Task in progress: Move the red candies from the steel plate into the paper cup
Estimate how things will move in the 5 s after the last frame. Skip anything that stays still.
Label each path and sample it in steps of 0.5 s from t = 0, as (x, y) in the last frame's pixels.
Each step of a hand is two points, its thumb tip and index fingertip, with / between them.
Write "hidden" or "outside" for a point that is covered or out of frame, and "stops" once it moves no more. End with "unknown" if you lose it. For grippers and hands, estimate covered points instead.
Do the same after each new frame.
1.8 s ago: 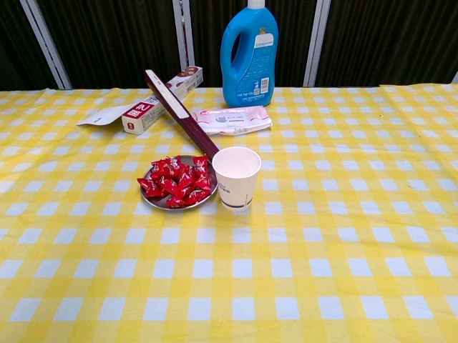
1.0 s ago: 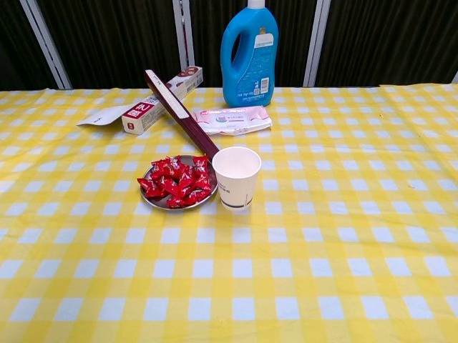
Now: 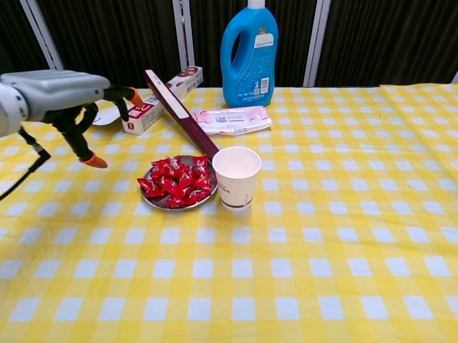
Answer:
red wrapped candy: (180, 201) (180, 201) (191, 199) (200, 202) (196, 214) stops
red wrapped candy: (186, 179) (186, 179) (187, 178) (179, 172) (175, 149) (219, 135) (248, 144) hidden hidden hidden hidden
red wrapped candy: (172, 167) (172, 167) (171, 169) (168, 170) (165, 147) (209, 133) (236, 138) hidden hidden hidden hidden
red wrapped candy: (168, 186) (168, 186) (169, 187) (160, 188) stops
robot hand: (106, 166)/(142, 106) (151, 184)/(179, 139) (165, 194)/(189, 165) (174, 185)/(181, 166) (174, 161)/(177, 145) (218, 149)/(220, 130) (244, 155)/(247, 138) (241, 161)/(247, 144) (206, 170)/(220, 144) (161, 186)/(180, 153) (142, 196)/(161, 165)

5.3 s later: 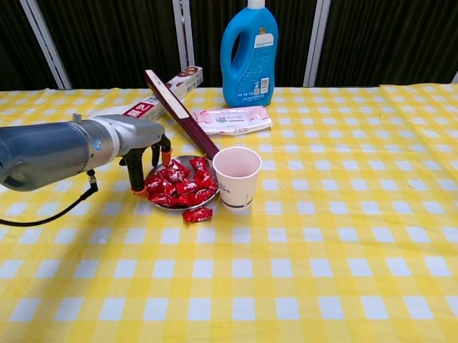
steel plate: (182, 183) (188, 183) (187, 183) (188, 184) (188, 184) (188, 184) (188, 184) (188, 184) (188, 184) (190, 180) (195, 174)
red wrapped candy: (174, 169) (180, 168) (174, 174) (176, 181) (178, 164) (195, 140) (233, 145) hidden hidden hidden hidden
red wrapped candy: (175, 176) (185, 176) (182, 178) (182, 184) (183, 168) (202, 144) (239, 154) (230, 177) stops
red wrapped candy: (154, 183) (164, 178) (150, 182) (147, 189) (150, 186) (150, 186) (150, 186) (150, 186) (151, 186) (160, 186) (173, 184)
red wrapped candy: (165, 187) (170, 186) (169, 188) (159, 188) (161, 187) (161, 187) (161, 187) (161, 187) (161, 187) (168, 187) (178, 188)
red wrapped candy: (162, 200) (169, 197) (169, 196) (163, 196) (164, 194) (164, 194) (164, 194) (164, 194) (164, 194) (169, 194) (178, 193)
red wrapped candy: (203, 177) (209, 176) (208, 172) (208, 172) (208, 172) (208, 172) (208, 172) (208, 172) (208, 172) (208, 168) (209, 162)
red wrapped candy: (187, 186) (192, 186) (194, 185) (195, 186) (192, 185) (190, 185) (190, 185) (190, 185) (190, 185) (194, 182) (199, 177)
red wrapped candy: (185, 199) (191, 199) (185, 200) (188, 199) (188, 199) (188, 199) (188, 199) (188, 199) (188, 199) (192, 197) (200, 192)
red wrapped candy: (203, 194) (209, 194) (205, 194) (208, 194) (208, 194) (208, 194) (208, 194) (208, 194) (208, 194) (210, 190) (213, 184)
red wrapped candy: (208, 184) (215, 183) (216, 186) (217, 185) (217, 185) (217, 185) (217, 185) (217, 185) (217, 185) (217, 181) (218, 176)
robot hand: (147, 195)/(166, 165) (157, 190)/(175, 161) (167, 195)/(182, 169) (175, 193)/(183, 176) (180, 173)/(184, 160) (200, 150)/(203, 138) (237, 156)/(243, 140) (226, 158)/(239, 128) (162, 181)/(178, 152) (158, 195)/(172, 170) (170, 197)/(181, 175)

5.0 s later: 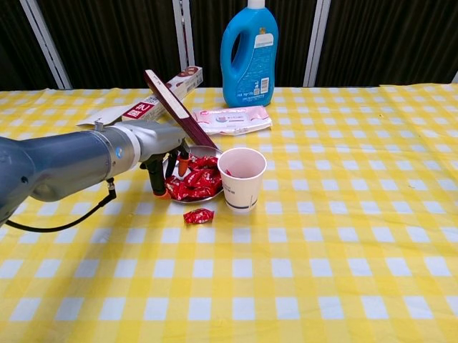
red wrapped candy: (172, 184) (174, 178) (182, 175) (184, 176) (185, 164) (206, 145) (240, 149) (244, 172) stops
red wrapped candy: (178, 188) (178, 185) (184, 182) (185, 183) (184, 173) (184, 163) (184, 163) (184, 163) (184, 163) (184, 164) (188, 168)
red wrapped candy: (178, 193) (176, 192) (179, 189) (182, 189) (173, 189) (172, 189) (172, 189) (172, 189) (172, 189) (173, 189) (184, 183)
red wrapped candy: (196, 162) (195, 162) (197, 164) (200, 165) (193, 168) (189, 176) (189, 176) (189, 176) (189, 176) (189, 176) (195, 175)
robot hand: (170, 197)/(181, 175) (174, 189)/(181, 167) (181, 185)/(188, 173) (183, 184)/(188, 174) (182, 170)/(185, 160) (200, 144)/(203, 135) (233, 144)/(237, 132) (218, 161)/(228, 138) (177, 166)/(193, 136) (173, 183)/(191, 150) (182, 189)/(197, 164)

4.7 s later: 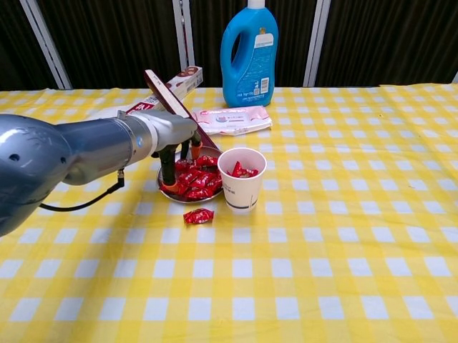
red wrapped candy: (184, 165) (191, 170) (184, 152) (208, 129) (236, 118) (245, 144) (249, 146) (248, 155) (247, 159) stops
red wrapped candy: (174, 189) (193, 178) (188, 166) (211, 145) (240, 135) (250, 164) (254, 164) (254, 168) stops
red wrapped candy: (189, 176) (200, 174) (201, 169) (195, 173) (190, 177) stops
red wrapped candy: (213, 184) (213, 192) stops
robot hand: (177, 190)/(195, 158) (188, 189)/(199, 169) (183, 174)/(190, 159) (209, 155)/(215, 140) (238, 146)/(245, 131) (247, 175)/(254, 156) (248, 171)/(258, 152) (244, 165)/(257, 143) (215, 165)/(229, 143) (183, 193)/(199, 173) (186, 222)/(203, 202)

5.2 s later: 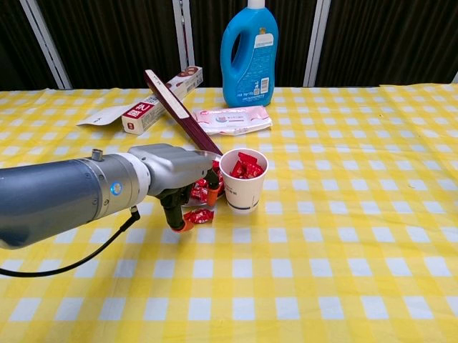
red wrapped candy: (198, 217) (188, 222) (188, 221) (186, 223) (200, 197) (232, 155) (242, 157) stops
red wrapped candy: hidden hidden (190, 177) hidden (190, 177) (190, 177) (190, 177) (190, 177) (190, 177) (186, 180) (174, 189)
red wrapped candy: (210, 166) (210, 166) (210, 166) (210, 166) (210, 166) (210, 166) (210, 166) (210, 166) (210, 166) (210, 169) (210, 177)
robot hand: (192, 226)/(210, 205) (185, 229)/(195, 217) (179, 222)/(192, 209) (180, 223)/(186, 214) (193, 195)/(196, 187) (224, 154)/(226, 144) (234, 159)/(240, 143) (186, 162)/(199, 139) (174, 185)/(191, 152) (183, 195)/(200, 164) (192, 201)/(202, 178)

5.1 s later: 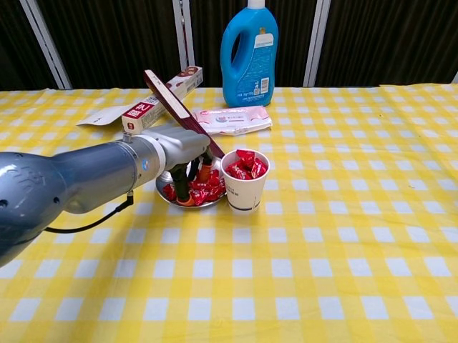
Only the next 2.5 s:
red wrapped candy: (210, 178) (203, 180) stops
red wrapped candy: (200, 186) (189, 179) (200, 141) (245, 136) (250, 158) (250, 158)
red wrapped candy: (198, 196) (188, 186) (196, 151) (241, 146) (248, 167) (251, 166)
robot hand: (193, 202)/(203, 181) (182, 190)/(189, 174) (191, 155)/(196, 136) (235, 152)/(243, 129) (242, 174)/(250, 152) (238, 173)/(248, 152)

